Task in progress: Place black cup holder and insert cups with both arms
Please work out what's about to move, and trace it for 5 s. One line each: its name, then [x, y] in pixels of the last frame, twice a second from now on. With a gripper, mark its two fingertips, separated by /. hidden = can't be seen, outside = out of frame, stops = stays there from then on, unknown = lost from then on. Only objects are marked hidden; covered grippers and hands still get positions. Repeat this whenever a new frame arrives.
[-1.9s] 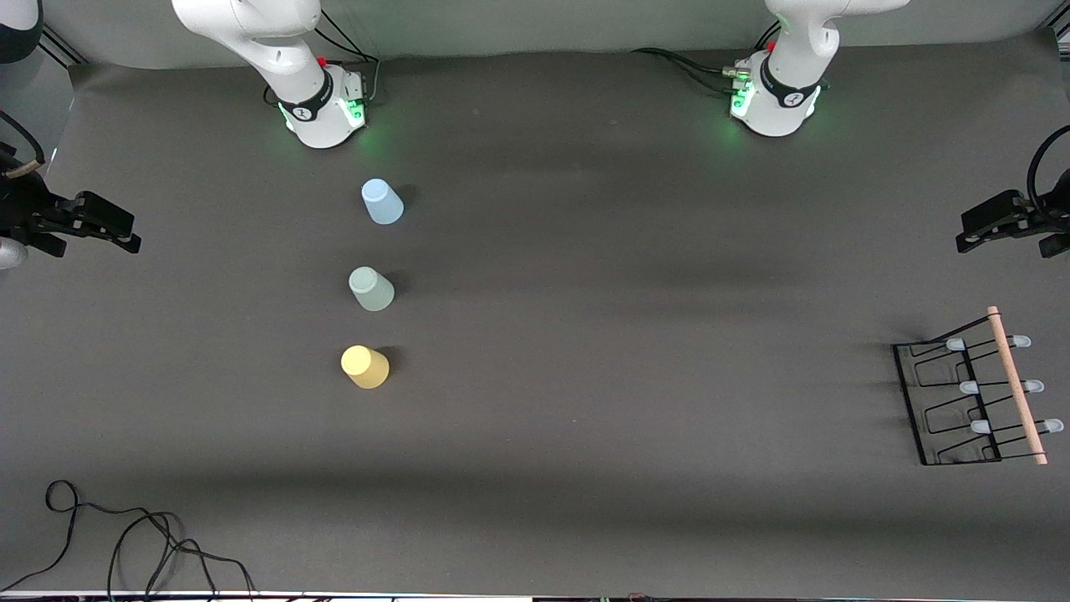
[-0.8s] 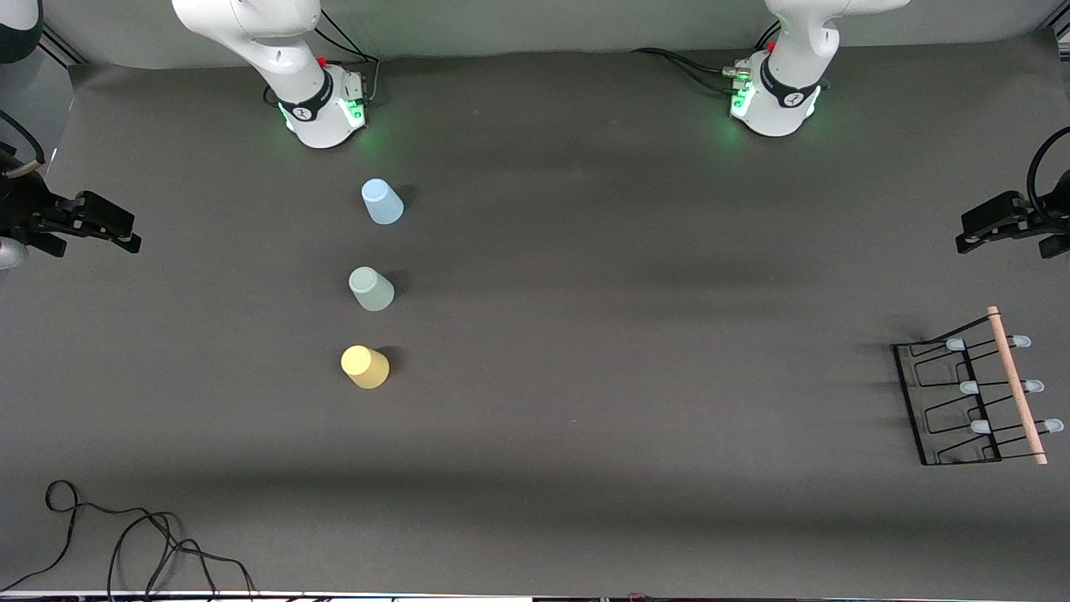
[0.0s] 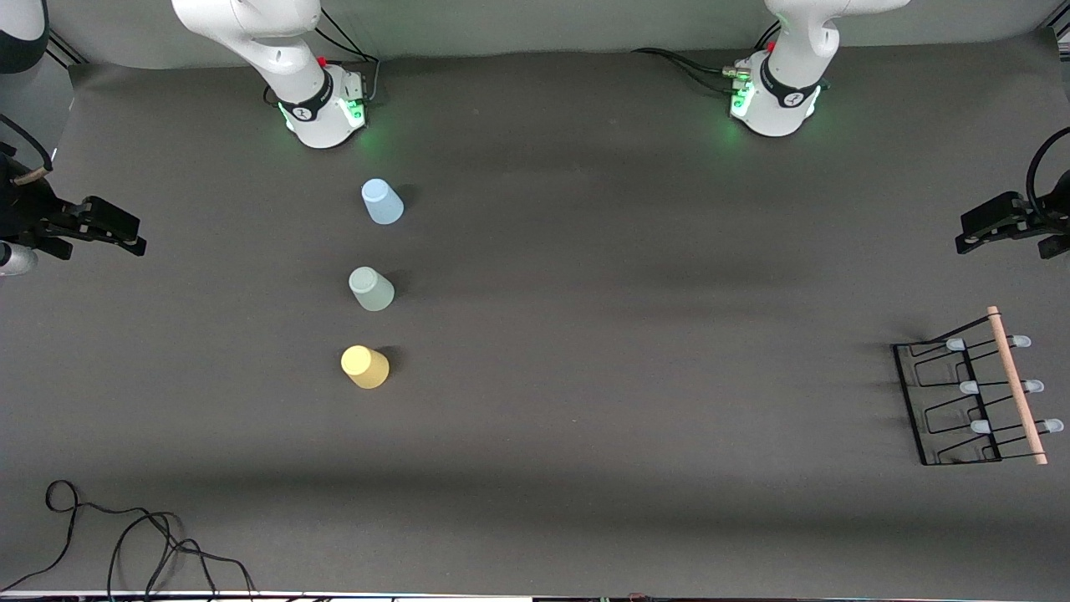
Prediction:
black wire cup holder with wooden handle: [976, 391] [976, 391] [976, 391] [976, 391] [976, 391] [976, 391] [976, 391] [978, 392] [969, 390] [942, 377] [836, 357]
robot's left gripper: [962, 247]/[1040, 251] [958, 250]/[1035, 254] [958, 251]/[1035, 255] [962, 257]/[1037, 260] [1001, 284]/outside [1007, 339]/outside [1005, 370]/[1064, 367] [1002, 369]/[1030, 368] [1006, 372]/[1016, 372] [988, 359]/[998, 359] [859, 332]/[869, 333]

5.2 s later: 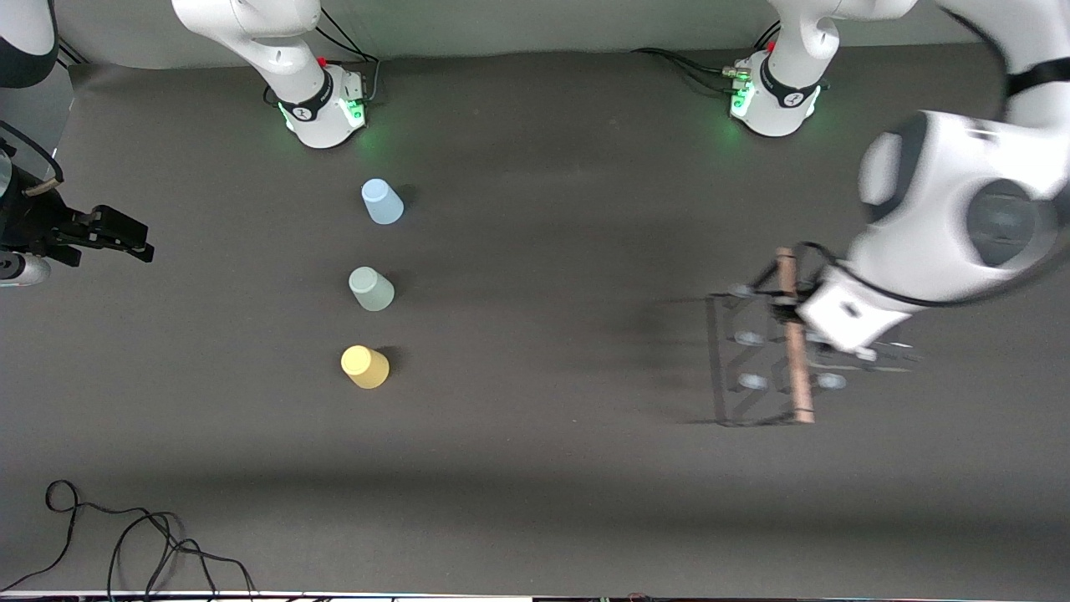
black wire cup holder with wooden handle: [771, 346] [648, 292] [582, 265] [555, 272] stops
robot's left gripper: [782, 317]/[792, 318] [648, 257]/[658, 258] [578, 233]/[587, 233] [550, 244]/[558, 244] [543, 246]/[562, 244] [553, 233]/[607, 229] [744, 251]/[810, 246] [889, 234]/[958, 229] [912, 223]/[981, 221] [927, 221]/[999, 219] [933, 230]/[1005, 228]
robot's right gripper: [81, 260]/[148, 256] [81, 260]/[148, 256] [81, 260]/[148, 256] [81, 260]/[149, 256] [81, 260]/[149, 256] [80, 260]/[148, 256] [79, 260]/[146, 256] [77, 260]/[145, 255] [85, 262]/[152, 255] [190, 249]/[252, 247] [271, 260]/[324, 259]

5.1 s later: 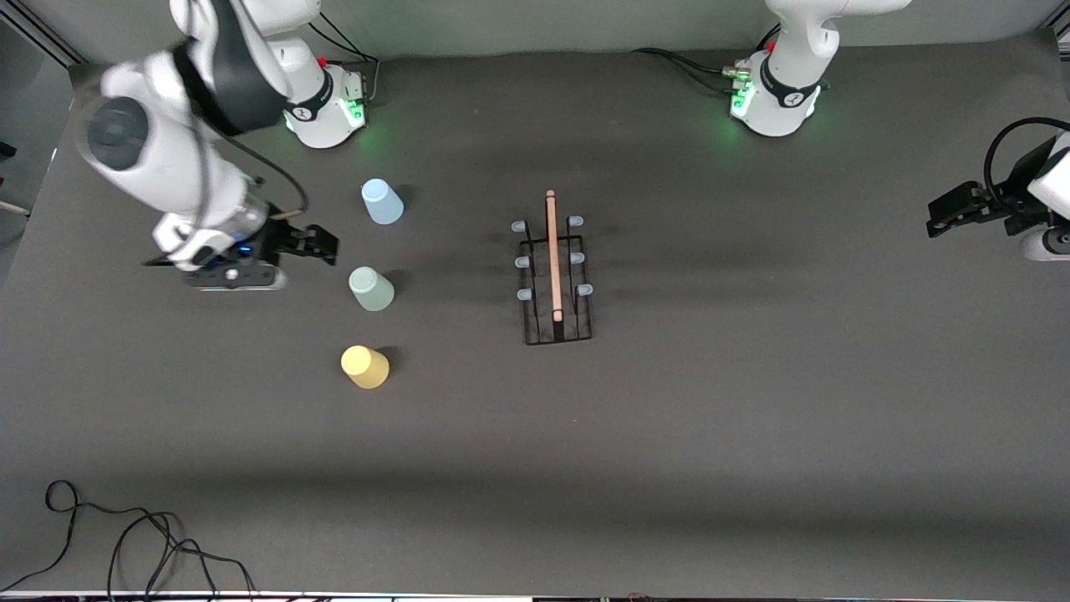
pale green cup: [371, 289] [371, 289] [371, 289] [371, 289] [370, 289] [360, 279] [421, 253] [482, 227] [512, 222] [522, 231] [521, 237]
robot's left gripper: [933, 231]/[1006, 228] [935, 233]/[1008, 230] [942, 237]/[1014, 233] [957, 233]/[1026, 228] [953, 235]/[1025, 231] [931, 256]/[1001, 255] [925, 240]/[995, 239] [952, 228]/[1028, 225] [948, 227]/[1024, 225] stops
robot's right gripper: [281, 261]/[333, 261] [320, 272]/[365, 273] [333, 284]/[375, 285] [339, 283]/[380, 286] [347, 285]/[375, 287] [336, 272]/[366, 274] [401, 243]/[433, 247] [472, 206]/[504, 212] [495, 206]/[527, 212] [503, 215]/[534, 222] [500, 218]/[540, 227]

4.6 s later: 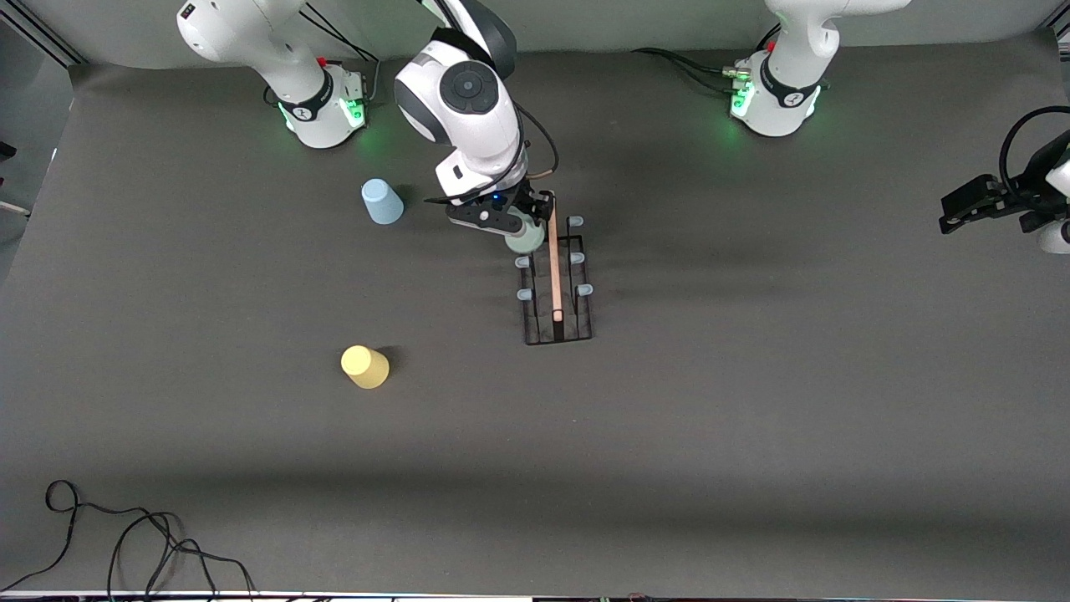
yellow cup: [364, 366] [364, 366] [364, 366] [364, 366] [364, 366] [364, 366] [364, 366] [367, 362] [373, 349] [416, 328] [497, 300]
robot's right gripper: [501, 214]/[536, 222] [497, 221]/[538, 231] [426, 280]/[475, 289] [347, 348]/[395, 355] [343, 375]/[388, 378] [323, 383]/[368, 383] [332, 369]/[375, 370] [336, 361]/[377, 361] [335, 350]/[366, 350] [393, 315]/[426, 319] [480, 282]/[513, 289]

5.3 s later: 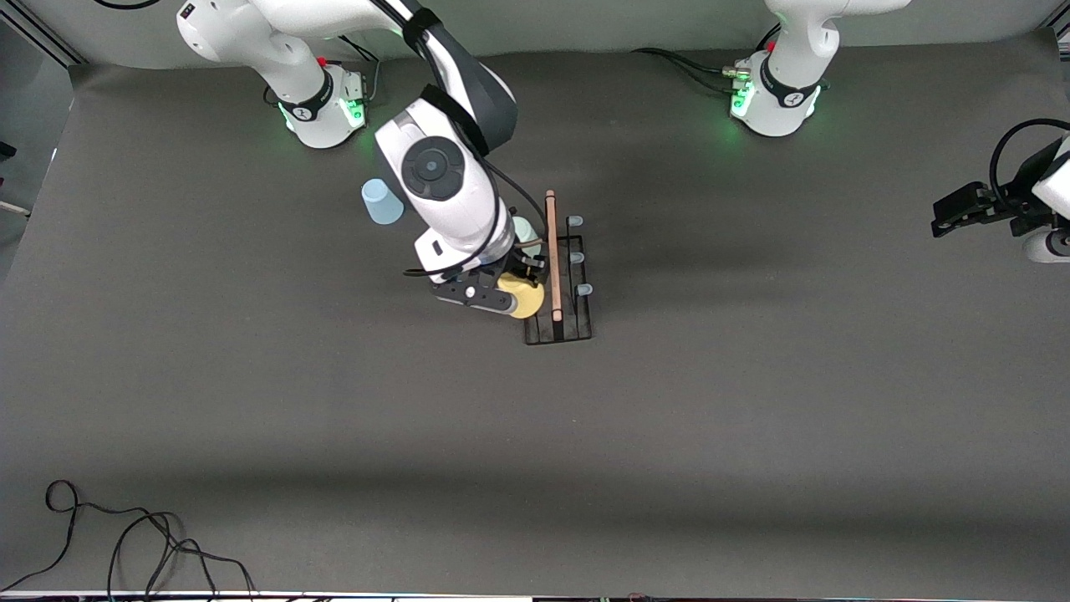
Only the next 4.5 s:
robot's left gripper: [938, 230]/[1011, 229] [939, 230]/[1012, 228] [941, 228]/[1016, 227] [942, 228]/[1017, 227] [940, 228]/[1015, 227] [937, 228]/[1012, 227] [928, 227]/[1002, 228] [910, 227]/[983, 227] [926, 227]/[1001, 226] [941, 227]/[1019, 226]
robot's right gripper: [500, 276]/[533, 283] [506, 285]/[537, 292] [497, 285]/[543, 295] [416, 291]/[468, 300] [242, 262]/[299, 267] [172, 259]/[229, 268] [159, 264]/[219, 270] [131, 263]/[191, 266] [125, 256]/[185, 257] [116, 256]/[177, 255]

